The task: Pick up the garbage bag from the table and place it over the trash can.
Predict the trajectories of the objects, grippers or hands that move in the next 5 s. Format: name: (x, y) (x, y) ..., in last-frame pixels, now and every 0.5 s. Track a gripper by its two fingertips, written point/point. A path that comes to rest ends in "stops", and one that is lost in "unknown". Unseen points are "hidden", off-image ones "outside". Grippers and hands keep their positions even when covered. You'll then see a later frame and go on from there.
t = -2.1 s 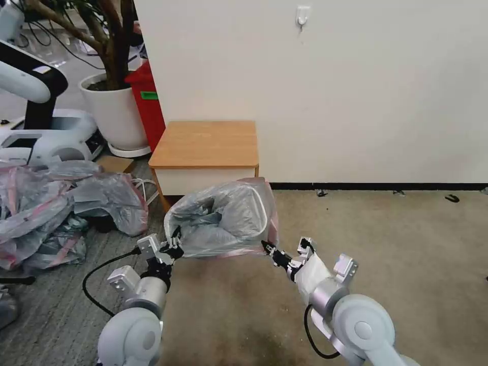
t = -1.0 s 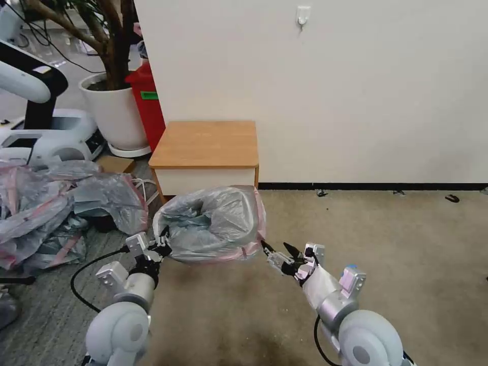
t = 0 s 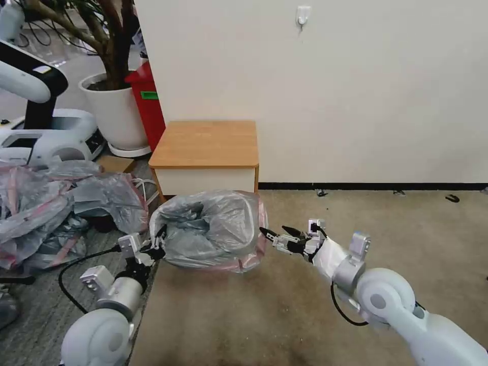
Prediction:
gray garbage bag: (210, 230) (208, 231) (209, 232) (209, 233) (210, 234) (214, 236) (218, 238) (221, 240) (221, 242) stops
rectangular trash can: (205, 230) (204, 231) (204, 232) (205, 233) (206, 234) (212, 236) (217, 239) (221, 241) (221, 243) stops
robot's left gripper: (164, 227)/(165, 227) (163, 225)/(164, 225) (163, 225)/(164, 225) (162, 225)/(163, 225) (164, 225)/(165, 225) (168, 227)/(169, 227) (176, 231)/(177, 231) (182, 236)/(183, 235) (187, 240)/(188, 240) (187, 242)/(188, 242) (180, 241)/(182, 241)
robot's right gripper: (283, 227)/(262, 228) (270, 229)/(258, 230) (268, 232)/(261, 233) (265, 231)/(261, 231) (263, 232)/(263, 232) (271, 233)/(271, 233) (267, 236)/(267, 236) (265, 239)/(265, 239) (265, 240)/(265, 240) (266, 238)/(266, 239) (281, 233)/(270, 237)

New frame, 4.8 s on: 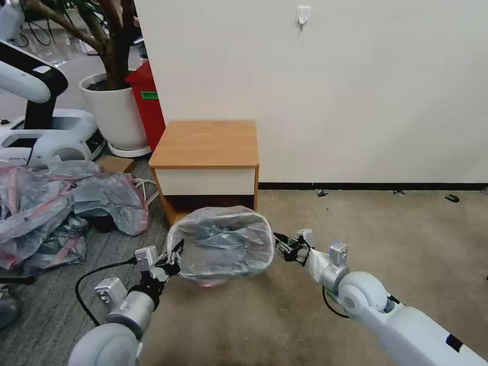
gray garbage bag: (221, 245) (213, 240) (210, 239) (207, 239) (200, 236) (203, 241) (205, 244) (207, 245) (210, 246) (218, 249) (234, 254)
rectangular trash can: (221, 246) (213, 240) (210, 240) (207, 240) (200, 239) (203, 244) (205, 246) (207, 247) (210, 249) (218, 251) (234, 256)
robot's left gripper: (182, 241)/(183, 241) (178, 239)/(179, 239) (165, 236)/(166, 236) (168, 237)/(169, 237) (158, 230)/(159, 230) (162, 236)/(164, 236) (166, 237)/(168, 237) (165, 236)/(166, 236) (167, 237)/(169, 237) (181, 240)/(182, 240) (204, 246)/(205, 246)
robot's right gripper: (274, 234)/(268, 237) (292, 230)/(273, 237) (314, 205)/(286, 220) (293, 197)/(265, 225) (263, 217)/(255, 237) (229, 247)/(229, 247) (218, 246)/(218, 246) (213, 246)/(213, 247) (208, 248)/(208, 248) (215, 245)/(215, 245) (231, 247)/(231, 247)

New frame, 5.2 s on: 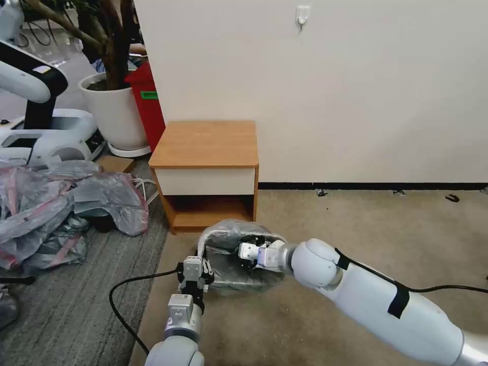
gray garbage bag: (240, 256) (242, 256) (248, 259) (253, 262) (255, 265) (257, 267) (260, 268) (259, 268) (254, 266) (245, 264) (236, 261)
rectangular trash can: (240, 259) (242, 258) (248, 261) (253, 264) (255, 267) (257, 269) (260, 271) (259, 270) (253, 268) (245, 266) (236, 262)
robot's left gripper: (204, 245)/(205, 245) (204, 246)/(205, 246) (210, 247)/(211, 247) (215, 249)/(216, 249) (216, 250)/(217, 250) (218, 251)/(219, 251) (221, 251)/(222, 251) (221, 252)/(222, 252) (214, 252)/(215, 252) (207, 253)/(208, 253) (194, 255)/(195, 255)
robot's right gripper: (238, 249)/(238, 249) (241, 256)/(241, 256) (245, 258)/(245, 258) (247, 261)/(247, 261) (247, 262)/(247, 263) (250, 264)/(250, 264) (254, 265)/(254, 265) (254, 264)/(254, 264) (244, 262)/(244, 262) (251, 257)/(251, 257) (265, 234)/(265, 234)

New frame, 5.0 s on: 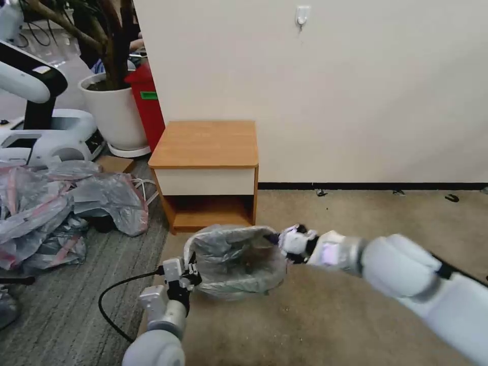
gray garbage bag: (236, 261) (245, 277) (246, 282) stops
rectangular trash can: (236, 262) (242, 278) (244, 282) stops
robot's left gripper: (194, 255)/(195, 255) (200, 274)/(201, 274) (204, 279)/(204, 278) (203, 282)/(204, 282) (191, 281)/(207, 277) (185, 281)/(214, 274) (168, 240)/(200, 238) (133, 238)/(174, 239) (144, 246)/(182, 249) stops
robot's right gripper: (265, 234)/(265, 234) (303, 159)/(303, 159) (338, 167)/(318, 170) (347, 171)/(313, 176) (349, 171)/(315, 176) (350, 170)/(316, 175) (380, 165)/(340, 172) (390, 216)/(343, 222) (365, 243)/(327, 251) stops

